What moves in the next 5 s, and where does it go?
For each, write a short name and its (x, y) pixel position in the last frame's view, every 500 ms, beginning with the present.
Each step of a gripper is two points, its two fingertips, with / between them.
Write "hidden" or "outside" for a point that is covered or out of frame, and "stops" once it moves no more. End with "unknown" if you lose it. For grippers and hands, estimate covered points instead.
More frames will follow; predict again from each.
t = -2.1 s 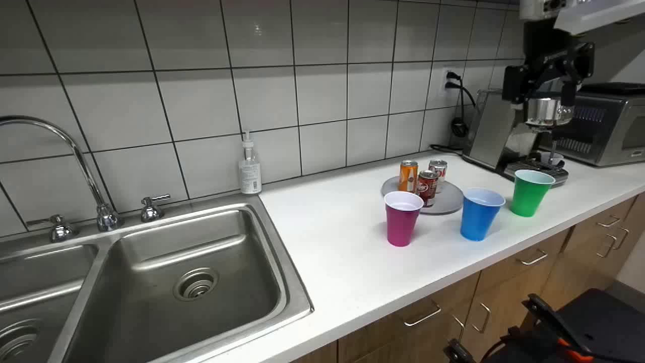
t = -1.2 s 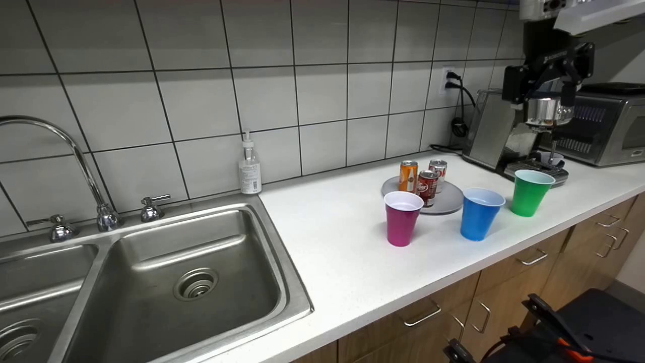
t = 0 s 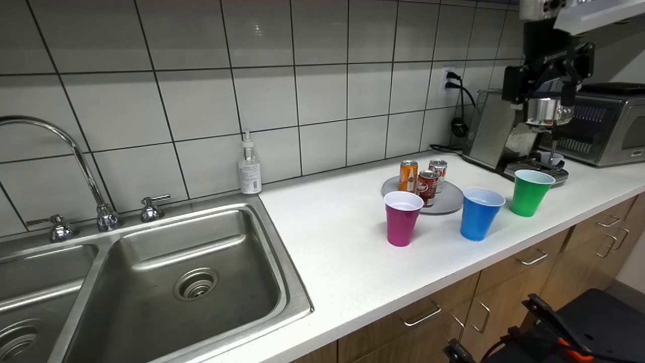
gripper: (564, 105)/(524, 120) (564, 105)/(524, 120) (564, 105)/(524, 120) (564, 105)/(524, 120) (557, 120)/(513, 130) (533, 137)/(491, 145) (508, 151)/(470, 157) (491, 156)/(456, 163) (470, 161)/(438, 168) (456, 170)/(424, 175) (450, 176)/(418, 178)

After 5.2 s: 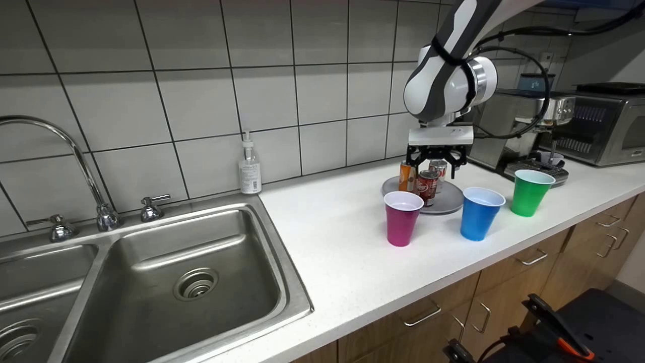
red Dr Pepper can: (426, 189) (426, 189) (426, 189) (426, 189) (426, 188) (423, 187) (415, 184) (400, 182) (383, 186) (368, 190) (363, 195)
gripper: (451, 177)/(419, 178) (446, 179)/(415, 178) (442, 180)/(412, 179) (441, 179)/(411, 178) (438, 182)/(417, 181) (437, 182)/(417, 181) (428, 180)/(408, 179) (412, 176)/(391, 175) (395, 178)/(375, 178) (379, 182)/(359, 182) (375, 186)/(355, 186)

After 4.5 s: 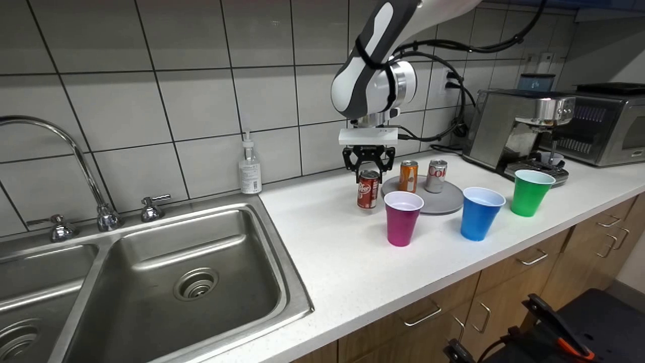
gripper: (380, 182)/(359, 182) (375, 185)/(355, 186) (375, 188)/(354, 189) (378, 182)/(348, 183) (391, 174)/(362, 174) (405, 167)/(375, 167) (405, 167)/(376, 166) (404, 169)/(375, 168) (410, 169)/(381, 168) (421, 168)/(392, 166) (423, 168)/(396, 167)

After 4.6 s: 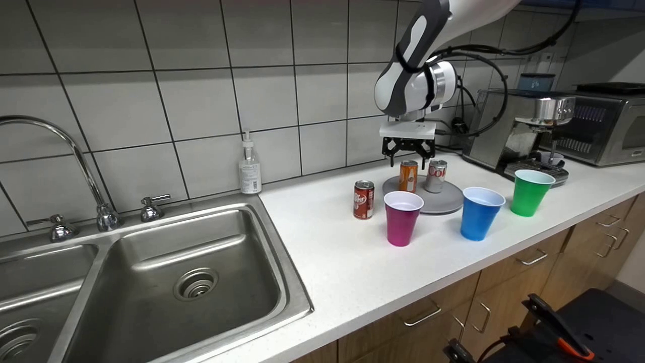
orange soda can: (408, 177) (408, 177) (408, 177) (407, 177) (405, 177) (401, 173) (395, 170) (384, 169) (370, 171) (362, 173) (362, 174)
gripper: (422, 168)/(394, 167) (423, 168)/(396, 167) (421, 169)/(395, 168) (419, 170)/(398, 169) (417, 169)/(400, 169) (415, 167)/(397, 166) (406, 163)/(389, 162) (392, 160)/(376, 159) (378, 161)/(361, 160) (371, 167)/(355, 166) (372, 163)/(349, 162)

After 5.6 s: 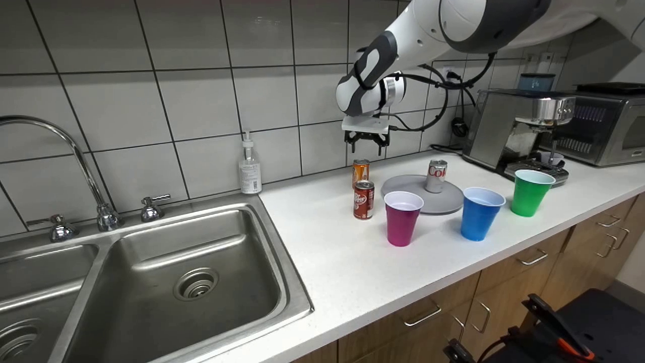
silver Diet Coke can: (435, 176) (435, 176) (435, 176) (435, 176) (435, 176) (435, 176) (438, 177) (441, 177) (439, 175) (436, 167) (440, 157)
gripper: (379, 154)/(354, 152) (399, 150)/(374, 148) (419, 150)/(394, 148) (436, 153)/(409, 151) (449, 158)/(422, 156) (456, 165)/(429, 163) (458, 169)/(431, 166) (453, 172)/(435, 169) (450, 170)/(432, 168) (447, 161)/(429, 159) (452, 150)/(434, 147)

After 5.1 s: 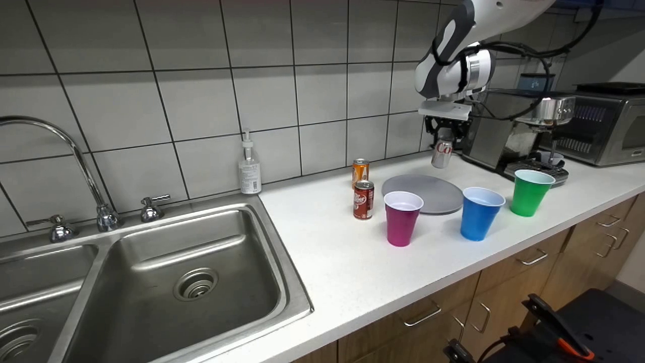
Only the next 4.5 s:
gripper: (454, 147)/(437, 144) (461, 144)/(443, 142) (459, 148)/(442, 146) (456, 153)/(439, 151) (452, 155)/(436, 153) (452, 155)/(434, 154) (454, 148)/(430, 146) (453, 144)/(428, 143) (450, 143)/(426, 143) (446, 143)/(421, 145)

